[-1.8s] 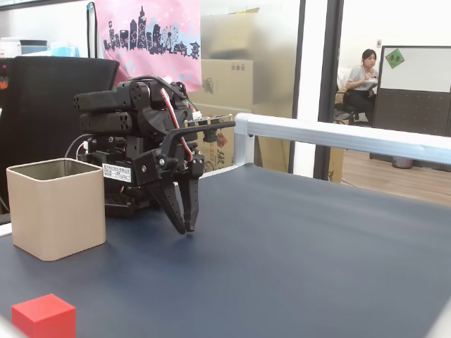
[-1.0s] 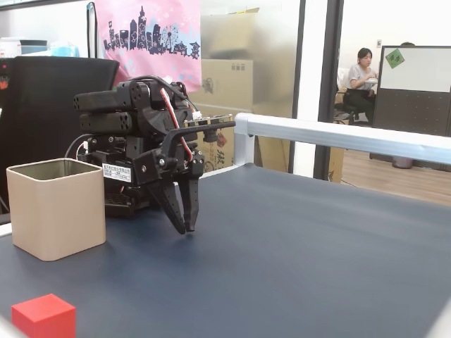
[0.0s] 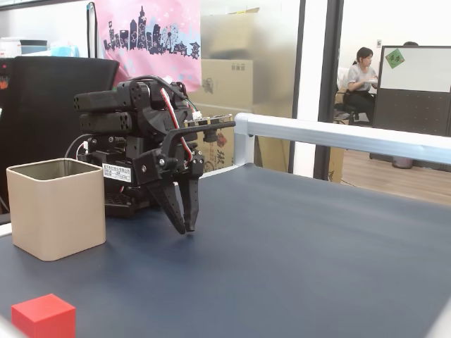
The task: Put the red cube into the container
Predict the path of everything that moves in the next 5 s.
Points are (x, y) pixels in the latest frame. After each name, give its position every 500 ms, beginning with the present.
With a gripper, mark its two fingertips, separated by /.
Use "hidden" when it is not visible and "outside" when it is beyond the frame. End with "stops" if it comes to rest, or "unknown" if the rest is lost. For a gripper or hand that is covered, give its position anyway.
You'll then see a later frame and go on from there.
black robot gripper: (183, 233)/(190, 230) (183, 233)/(190, 230) (183, 233)/(190, 230) (183, 233)/(190, 230) (183, 233)/(190, 230) (183, 233)/(190, 230) (183, 233)/(190, 230) (183, 233)/(190, 230) (183, 233)/(191, 230) (180, 225)/(187, 223) (169, 206)/(177, 204)

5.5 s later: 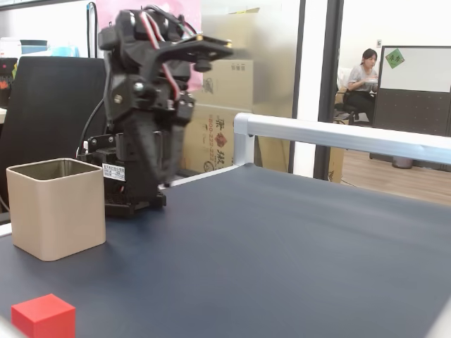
red cube: (44, 325) (44, 325) (44, 325) (44, 325) (44, 325) (44, 325) (44, 325) (43, 322) (57, 319) (89, 239) (96, 145)
black robot gripper: (158, 186)/(166, 185) (98, 217)/(134, 220) (37, 249)/(102, 256) (11, 275)/(95, 284) (0, 300)/(94, 309) (0, 312)/(101, 316) (2, 320)/(92, 323) (11, 329)/(72, 332) (29, 329)/(83, 330) (62, 247)/(115, 250) (72, 151)/(120, 157)

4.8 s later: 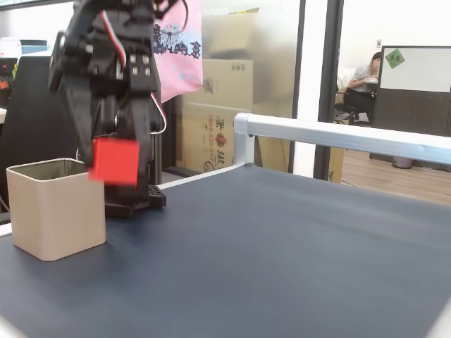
red cube: (114, 161) (68, 122) (50, 136) (47, 152) (51, 158) hidden hidden hidden hidden hidden hidden
black robot gripper: (88, 166)/(140, 173) (47, 127)/(92, 134) (34, 137)/(70, 149) (33, 152)/(64, 165) (36, 157)/(67, 170) (35, 157)/(70, 170) (34, 158)/(74, 170) (43, 160)/(79, 169) (100, 170)/(113, 172) (188, 185)/(196, 183) (187, 222)/(195, 219)

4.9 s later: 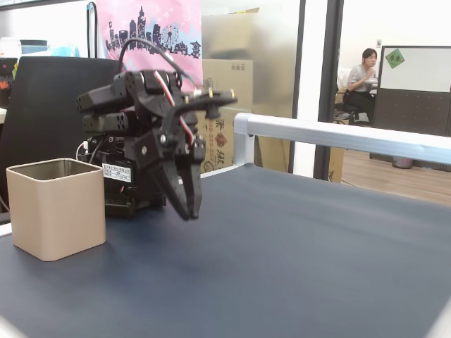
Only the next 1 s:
black robot gripper: (186, 220)/(194, 218) (192, 230)/(199, 227) (182, 232)/(190, 229)

